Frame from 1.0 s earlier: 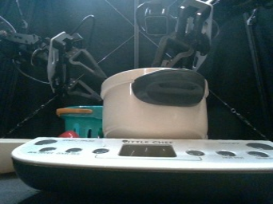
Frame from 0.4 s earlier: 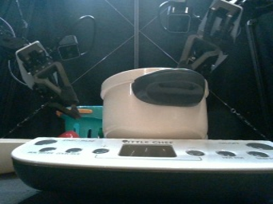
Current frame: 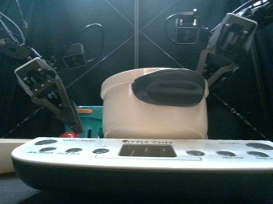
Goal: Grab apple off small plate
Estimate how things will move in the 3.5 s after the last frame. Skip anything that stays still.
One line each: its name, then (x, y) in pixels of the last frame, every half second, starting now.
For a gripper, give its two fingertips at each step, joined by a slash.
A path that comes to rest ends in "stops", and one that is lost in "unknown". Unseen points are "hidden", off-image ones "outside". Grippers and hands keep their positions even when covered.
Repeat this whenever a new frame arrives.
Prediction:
red apple: (69, 144) (69, 144) (69, 144) (69, 144) (69, 144) (62, 143) (59, 142) (64, 126)
left gripper: (81, 132)/(81, 129) (81, 133)/(81, 129) (83, 127)/(84, 125) (78, 138)/(80, 135) (67, 147)/(74, 142) (57, 152)/(73, 146) (56, 151)/(70, 146) (66, 135)/(73, 131)
right gripper: (194, 94)/(198, 96) (197, 97)/(200, 99) (197, 98)/(201, 101) (198, 103)/(201, 106) (199, 104)/(202, 107) stops

